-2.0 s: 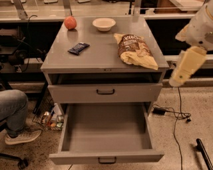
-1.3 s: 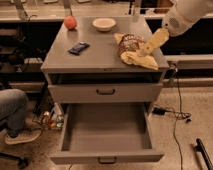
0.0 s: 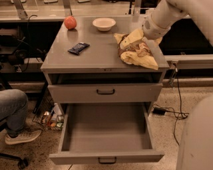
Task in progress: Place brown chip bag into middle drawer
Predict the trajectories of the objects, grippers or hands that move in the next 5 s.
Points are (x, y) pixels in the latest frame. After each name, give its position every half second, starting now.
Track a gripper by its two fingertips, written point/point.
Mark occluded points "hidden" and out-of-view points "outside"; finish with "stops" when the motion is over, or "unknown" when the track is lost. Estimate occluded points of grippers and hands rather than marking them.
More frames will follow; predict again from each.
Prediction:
brown chip bag: (135, 51) (135, 51) (133, 50) (133, 49) (133, 48) (132, 47) (137, 49) (143, 52) (146, 53) (148, 53) (153, 64)
robot gripper with yellow fingers: (121, 47)/(156, 45) (115, 47)/(151, 47) (114, 51)/(143, 50) (121, 52)/(140, 52) (126, 52)/(138, 52) (128, 51)/(136, 52) (134, 52)/(142, 52) (142, 53)/(149, 53) (146, 53)/(153, 53) (148, 53)/(155, 53) (153, 65)/(161, 64)

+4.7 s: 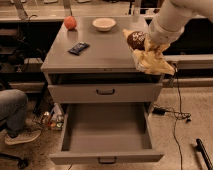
brown chip bag: (148, 53) (152, 68) (150, 78) (148, 81) (139, 94) (125, 118) (120, 126) (115, 128) (100, 133) (93, 129) (89, 126)
robot gripper with yellow fingers: (149, 53)/(156, 53) (153, 69)/(160, 67) (151, 80)/(159, 78) (150, 82)/(157, 81) (142, 95)/(149, 94) (127, 118)/(134, 117) (122, 127)/(129, 125) (118, 129)/(124, 128) (105, 135)/(111, 134) (98, 131)/(103, 130) (94, 128)/(99, 128)

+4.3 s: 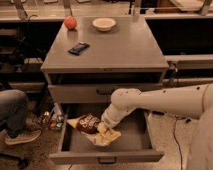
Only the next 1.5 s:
brown chip bag: (94, 130) (90, 127) (89, 129) (89, 133)
robot gripper with yellow fingers: (99, 131)/(104, 131) (95, 129)/(100, 129) (94, 130)/(101, 126) (95, 133)/(104, 123)

